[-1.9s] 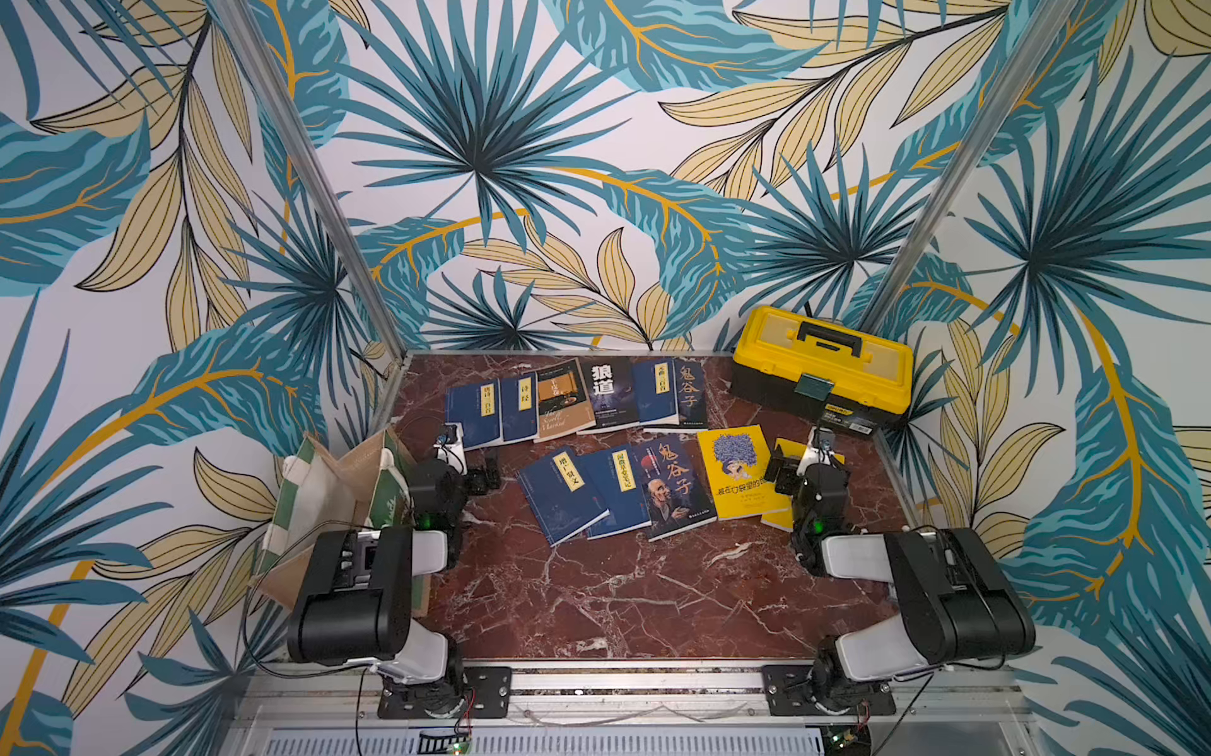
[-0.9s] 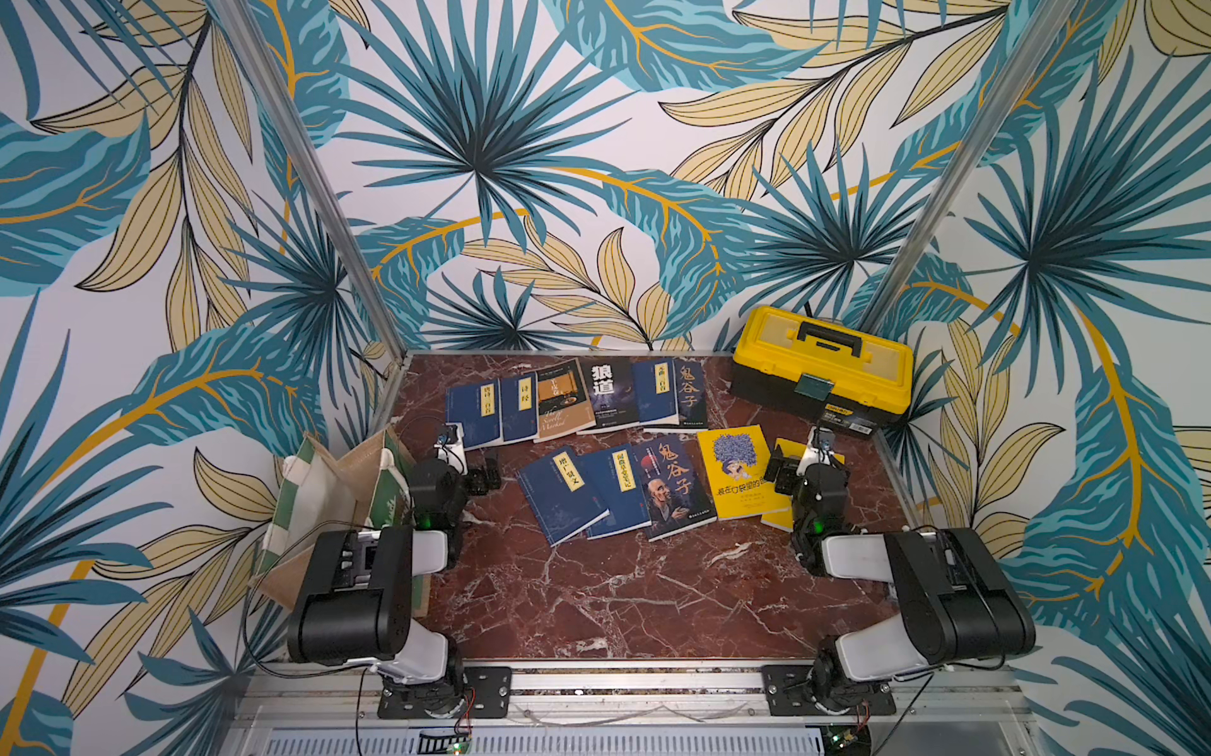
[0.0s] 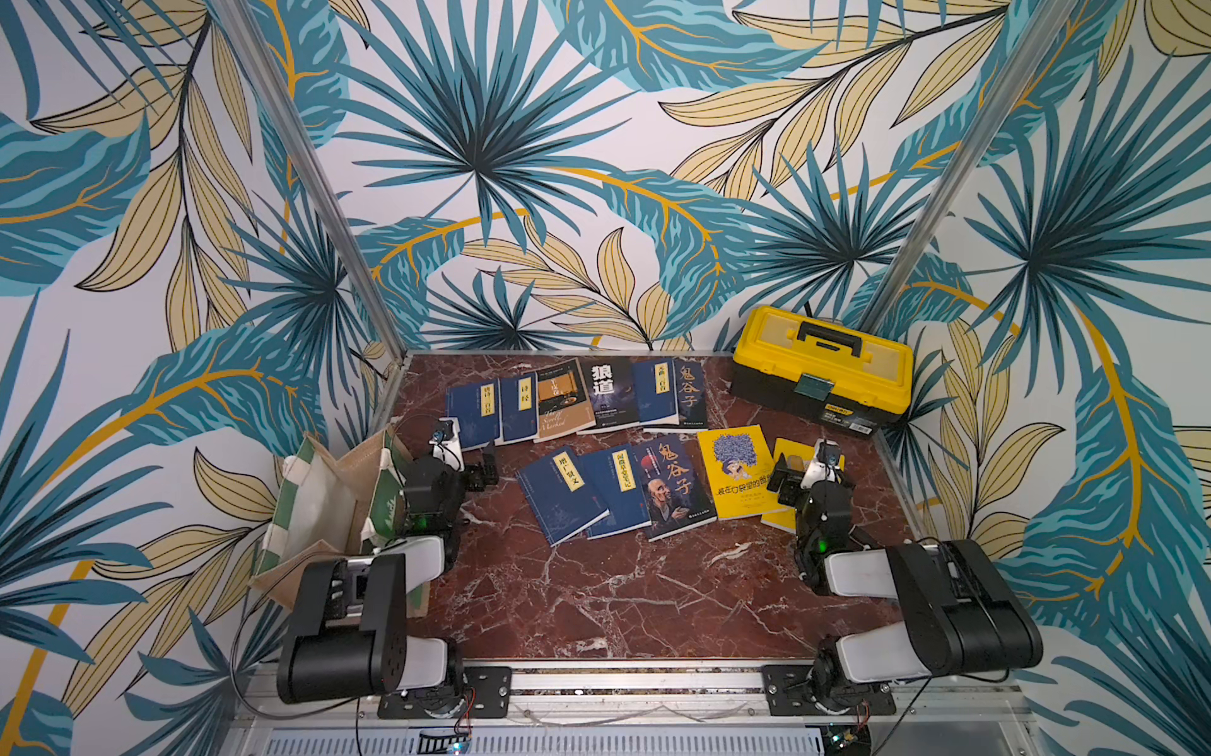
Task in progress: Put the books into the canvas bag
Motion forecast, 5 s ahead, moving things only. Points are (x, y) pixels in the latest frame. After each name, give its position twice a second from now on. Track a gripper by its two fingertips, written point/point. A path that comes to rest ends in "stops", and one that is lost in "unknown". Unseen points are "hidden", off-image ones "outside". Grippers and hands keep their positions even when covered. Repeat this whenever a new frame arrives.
green and tan canvas bag: (346, 527) (346, 527) (350, 527) (355, 526) (428, 519) stops
blue book with yellow label: (562, 495) (562, 495) (562, 495) (562, 495) (562, 495) (562, 495) (562, 495) (562, 495) (564, 495) (582, 494) (601, 492)
robot's left gripper: (446, 444)/(492, 444) (389, 400)/(447, 390) (329, 463)/(387, 435) (398, 477)/(398, 477) (466, 466)/(467, 466) (479, 444)/(501, 437) (558, 472)/(584, 469) (552, 510)/(579, 500) (535, 524)/(563, 511) (555, 515)/(579, 501) (573, 515)/(590, 505)
robot's right gripper: (784, 456)/(832, 467) (788, 397)/(839, 411) (635, 428)/(675, 422) (596, 463)/(631, 454) (599, 467)/(633, 459) (602, 473)/(634, 466) (596, 467)/(626, 464) (586, 470)/(615, 467) (581, 480)/(608, 476) (596, 500)/(612, 497) (620, 511)/(633, 510)

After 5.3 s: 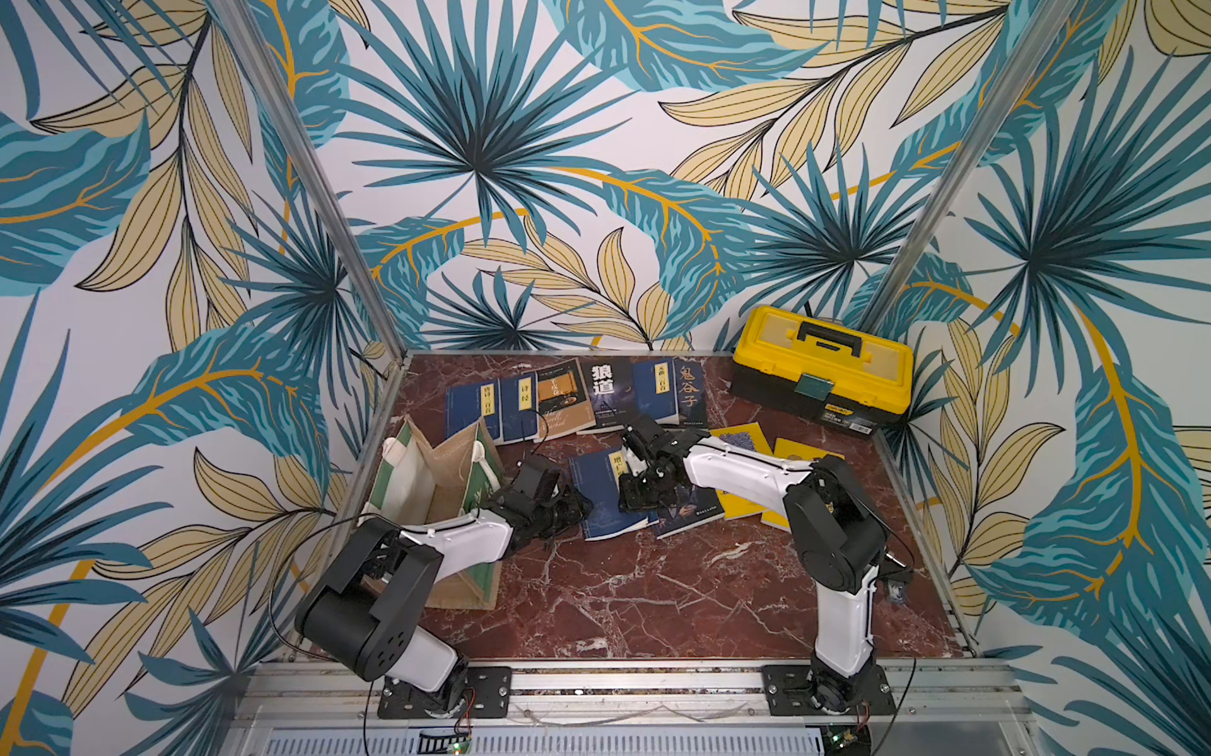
green and tan canvas bag: (433, 516) (433, 516) (433, 516) (433, 516) (433, 516) (433, 516) (460, 509) (482, 503) stops
blue book with yellow label: (609, 491) (609, 489) (606, 469) (554, 413) (411, 411) (399, 431) (446, 454) (486, 474) (495, 481) (498, 487) (500, 491)
robot's left gripper: (582, 513)/(593, 506) (594, 506)/(603, 501) (598, 506)/(600, 505) (556, 434)/(559, 434) (403, 455)/(408, 454) (400, 466)/(406, 466) (458, 488)/(463, 489) (476, 499)/(480, 499) (493, 506)/(497, 506) (512, 507)/(516, 506) (510, 521)/(513, 520)
robot's right gripper: (620, 510)/(637, 508) (619, 512)/(635, 511) (619, 510)/(641, 509) (605, 456)/(631, 455) (482, 482)/(515, 471) (456, 495)/(489, 484) (510, 485)/(511, 484) (523, 477)/(523, 477) stops

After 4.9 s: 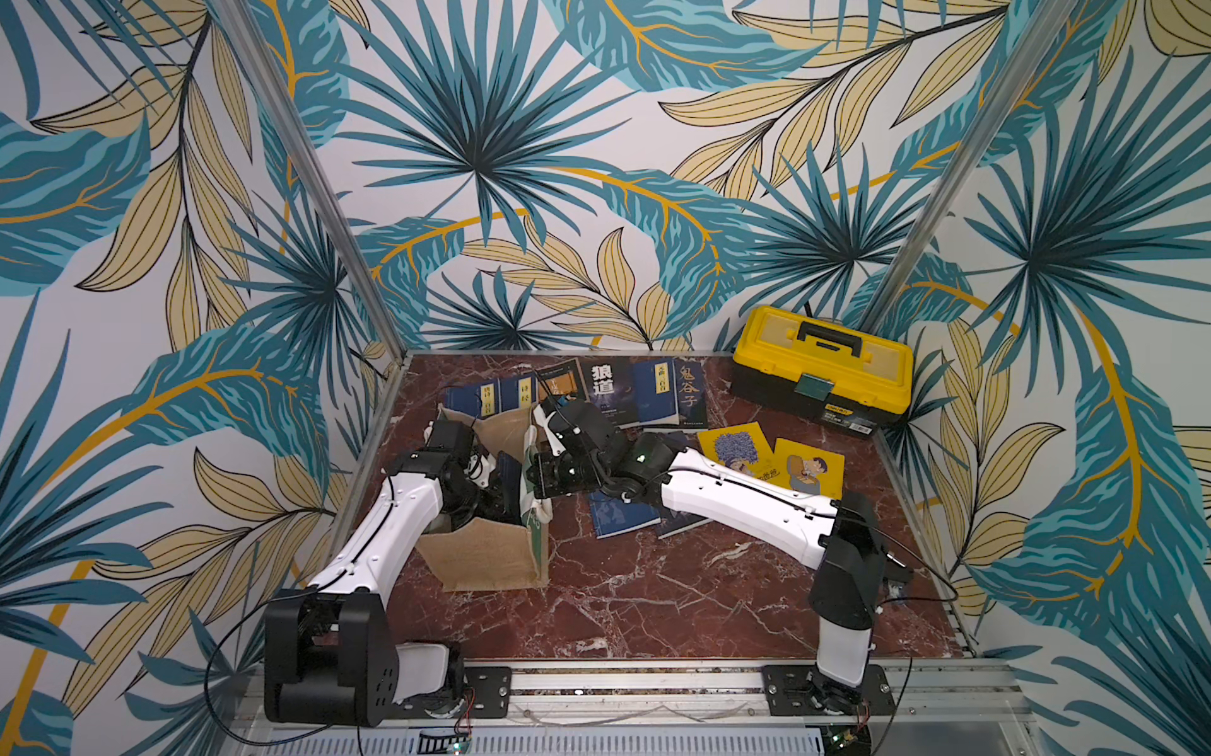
robot's left gripper: (510, 522)/(513, 520) (490, 513)/(513, 504) (471, 461)/(490, 455) (497, 501)/(511, 494) (466, 508)/(487, 497) (477, 448)/(500, 439) (580, 462)/(607, 461) (596, 493)/(623, 488) (592, 503)/(617, 494) (606, 495)/(627, 484) (611, 496)/(627, 488)
robot's right gripper: (528, 475)/(529, 474) (530, 473)/(531, 473) (530, 473)/(530, 473) (531, 475)/(532, 475) (527, 476)/(535, 474) (556, 443)/(577, 439) (655, 461)/(677, 464) (646, 476)/(667, 479) (639, 476)/(659, 478) (649, 484)/(662, 486) (655, 485)/(664, 486)

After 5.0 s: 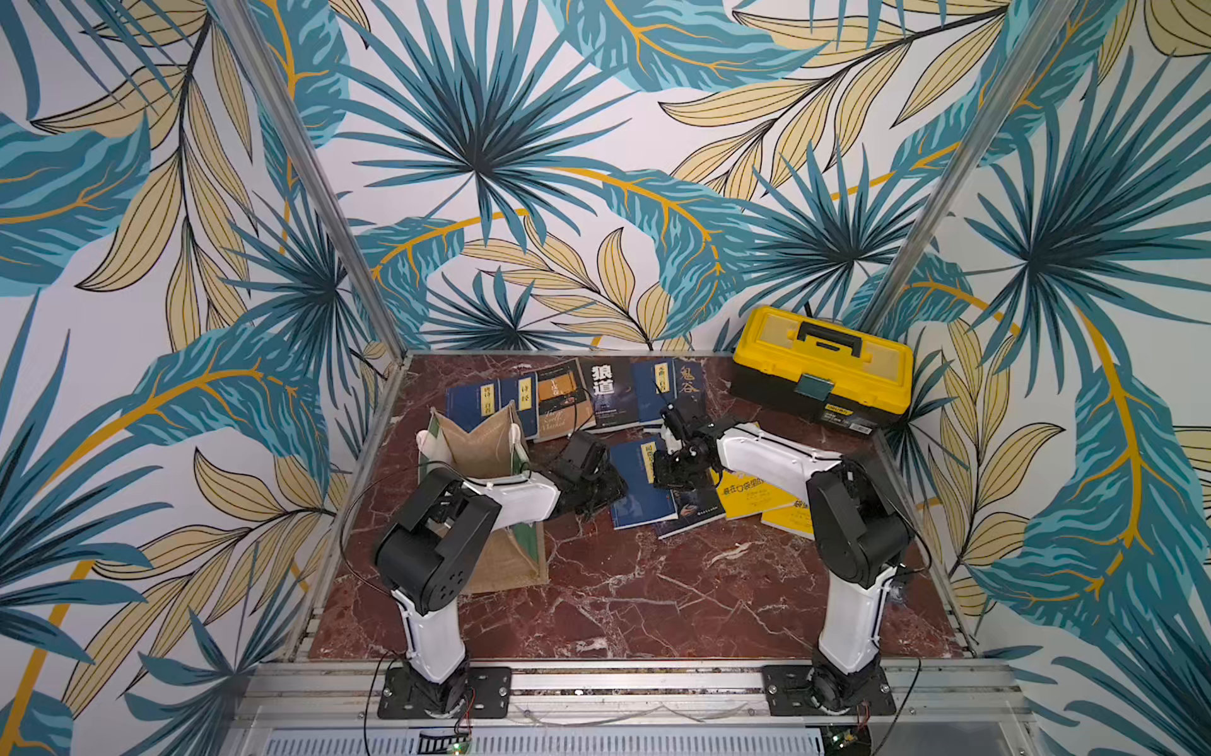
blue book with yellow label: (640, 482) (647, 483) (662, 485) (661, 475) (652, 453) (550, 425) (442, 464) (424, 479) (418, 476) (448, 465) (492, 461)
robot's left gripper: (611, 496)/(627, 488) (614, 498)/(628, 491) (636, 505)/(653, 496) (650, 486)/(652, 484) (639, 463)/(641, 462) (546, 441)/(549, 440) (439, 487)/(443, 487) (423, 509)/(427, 508) (419, 501)/(423, 500) (440, 484)/(445, 483) (484, 475)/(489, 475)
robot's right gripper: (655, 485)/(664, 486) (659, 484)/(668, 485) (678, 488)/(690, 489) (677, 488)/(689, 490) (678, 451)/(695, 453) (647, 434)/(665, 435) (535, 445)/(555, 443) (518, 465)/(534, 462) (510, 465)/(526, 462) (510, 476)/(518, 474) (519, 474)/(520, 474)

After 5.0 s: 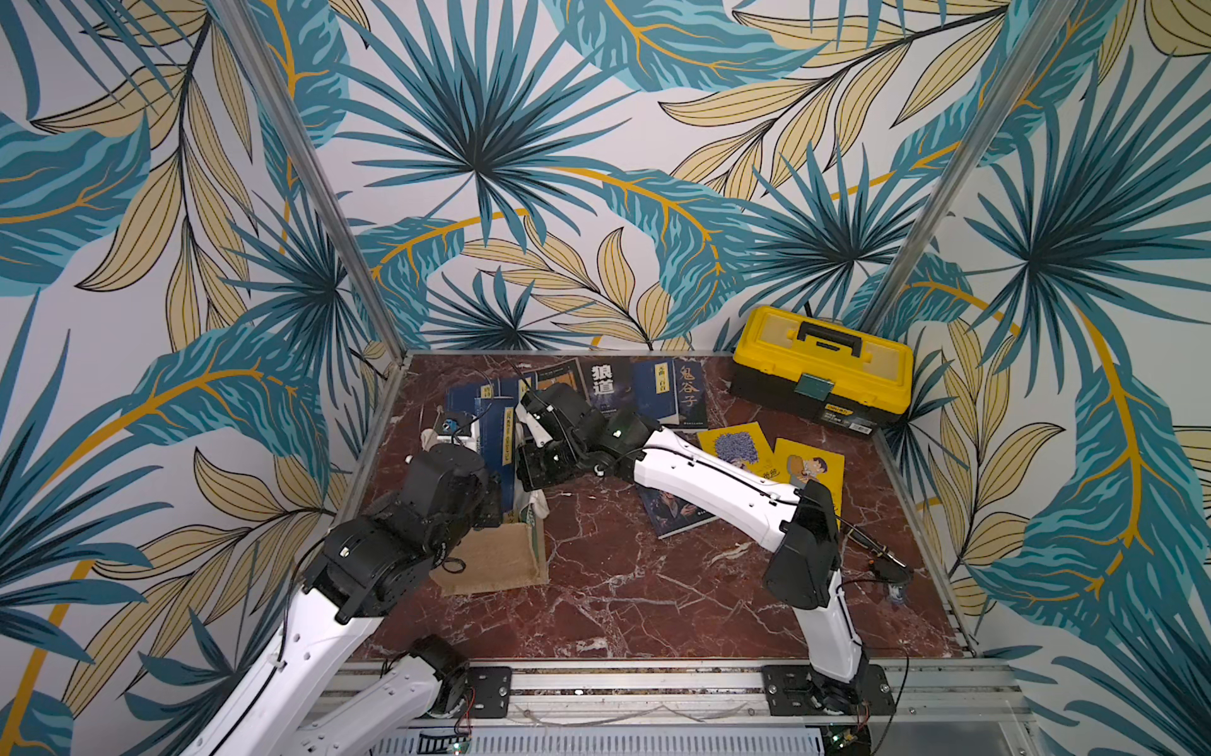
blue book with yellow label: (492, 461) (486, 476) (498, 482) (498, 488) (497, 492) (496, 494) (493, 499) stops
robot's left gripper: (484, 475)/(489, 475) (483, 490)/(487, 489) (507, 492)/(511, 491) (505, 510)/(508, 509) (486, 498)/(502, 492) (492, 475)/(501, 472) (481, 517)/(492, 512) (472, 469)/(487, 462) (573, 451)/(591, 449) (631, 479)/(652, 476) (624, 504)/(647, 497)
robot's right gripper: (519, 474)/(520, 474) (529, 472)/(530, 471) (530, 471)/(531, 471) (530, 471)/(531, 471) (531, 471)/(532, 471) (531, 471)/(532, 471) (530, 470)/(533, 470) (547, 446)/(568, 442) (663, 438)/(687, 440) (697, 463)/(722, 466) (686, 470)/(708, 473)

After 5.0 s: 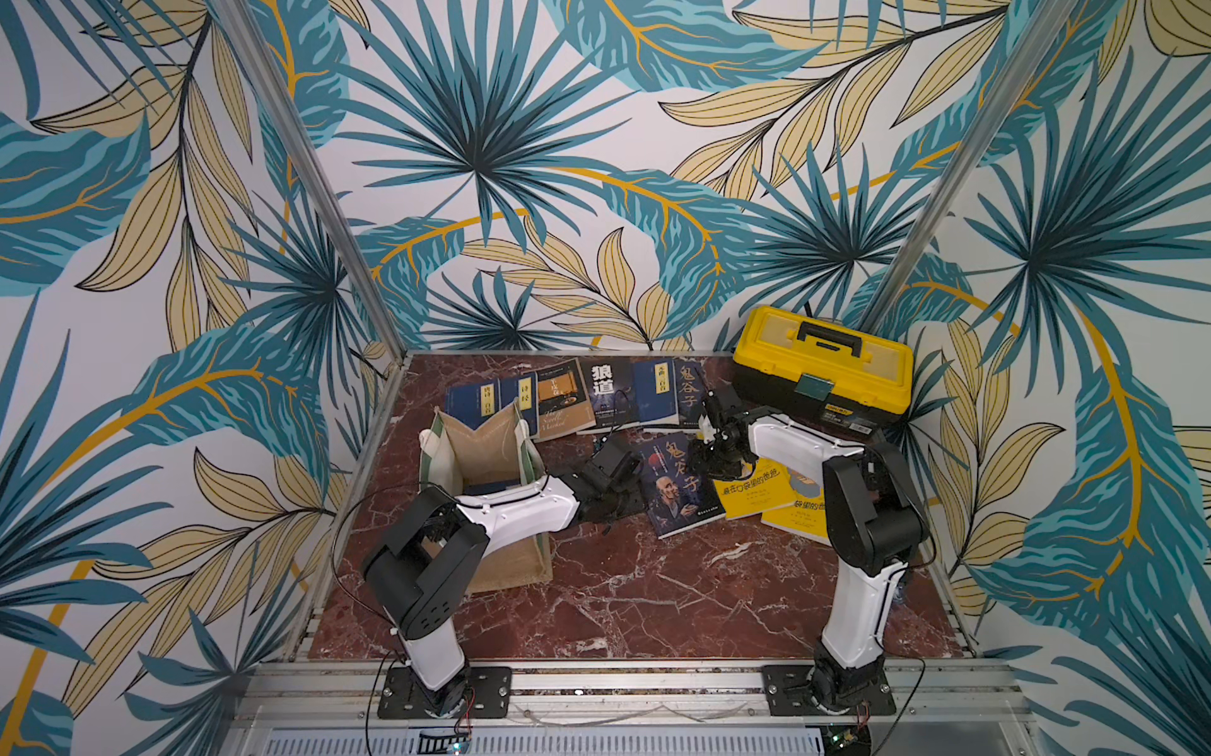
dark book with portrait cover: (677, 482) (664, 484) (660, 486) (659, 489) (654, 493) (649, 498) (646, 507) (649, 469) (660, 423) (651, 412) (641, 410)
robot's left gripper: (623, 505)/(646, 498) (623, 514)/(644, 505) (630, 517)/(648, 505) (632, 517)/(645, 508) (631, 521)/(647, 510) (638, 508)/(646, 502) (629, 521)/(633, 518) (635, 483)/(640, 483) (642, 449)/(645, 450) (630, 428)/(633, 429) (617, 438)/(619, 438)
robot's right gripper: (686, 472)/(707, 475) (685, 483)/(696, 485) (684, 485)/(692, 486) (683, 490)/(691, 492) (682, 492)/(690, 493) (669, 506)/(677, 509) (670, 514)/(685, 517) (672, 472)/(695, 479) (668, 435)/(683, 445) (666, 418)/(674, 432) (658, 413)/(659, 421)

